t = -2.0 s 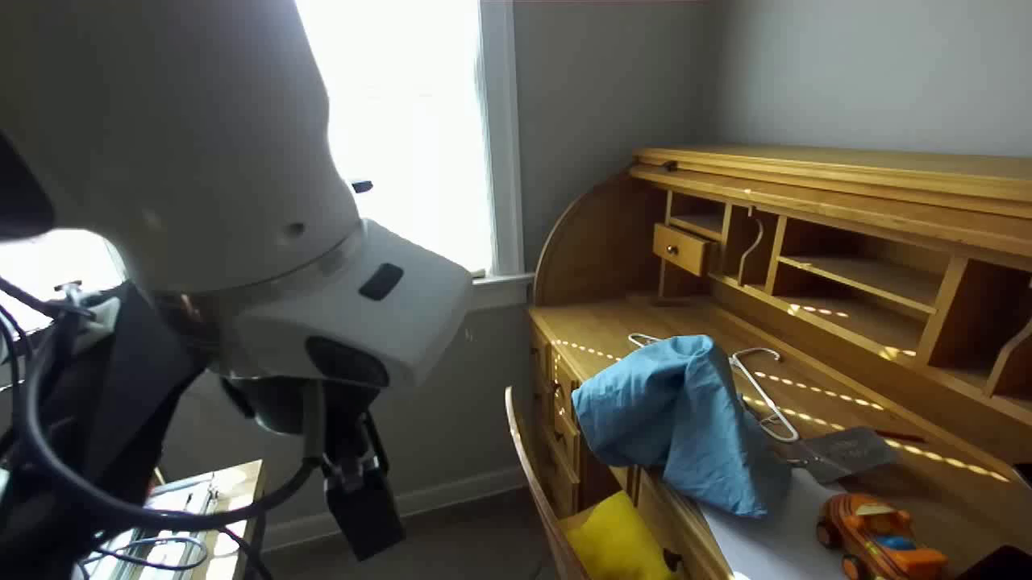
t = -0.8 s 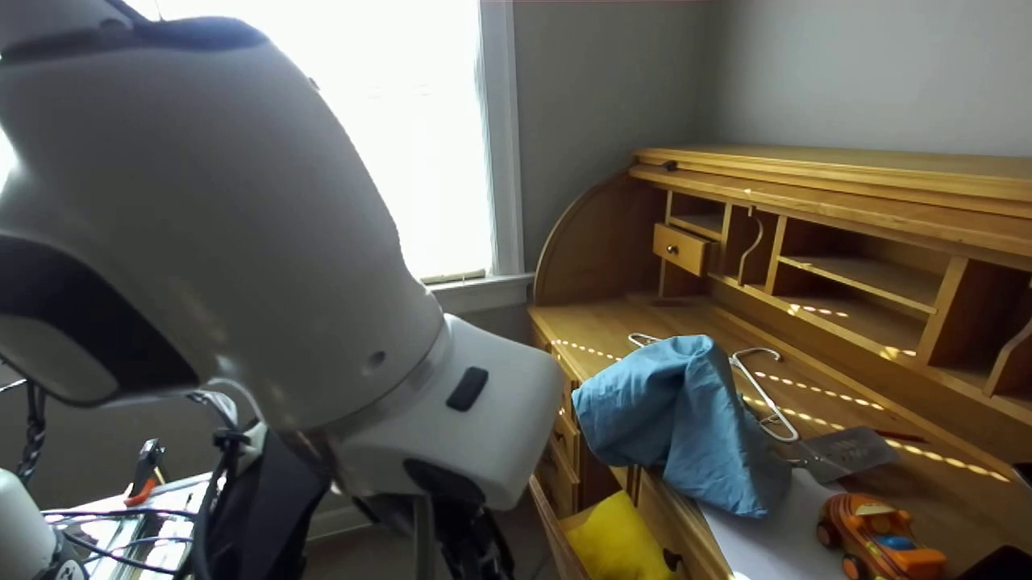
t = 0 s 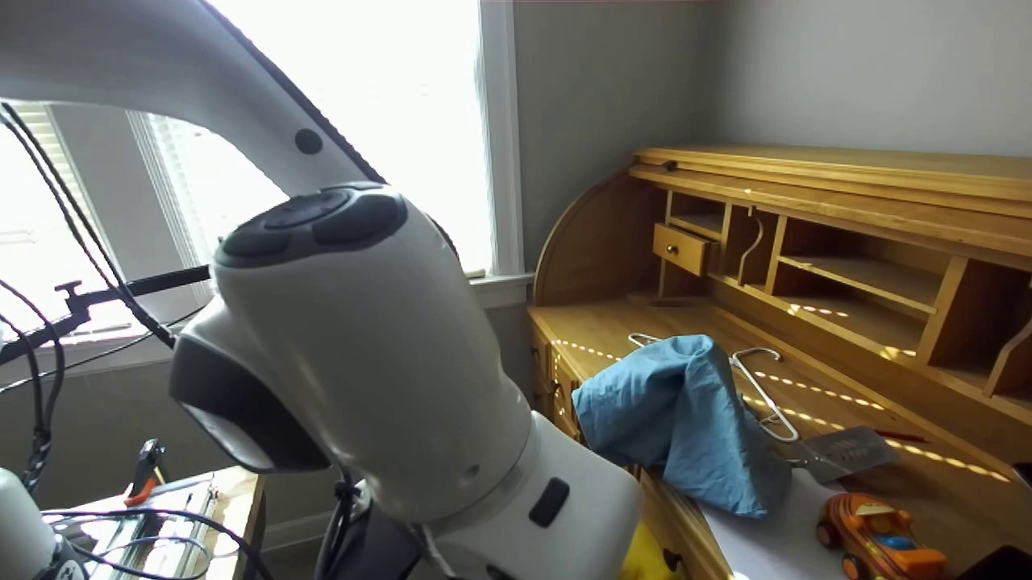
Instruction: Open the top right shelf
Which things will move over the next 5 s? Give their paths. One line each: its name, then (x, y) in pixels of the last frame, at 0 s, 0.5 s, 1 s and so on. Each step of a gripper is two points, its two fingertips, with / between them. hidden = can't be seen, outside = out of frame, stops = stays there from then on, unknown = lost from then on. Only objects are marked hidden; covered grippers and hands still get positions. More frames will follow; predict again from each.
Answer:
gripper: outside/(559, 576) outside outside outside outside outside outside outside outside outside outside

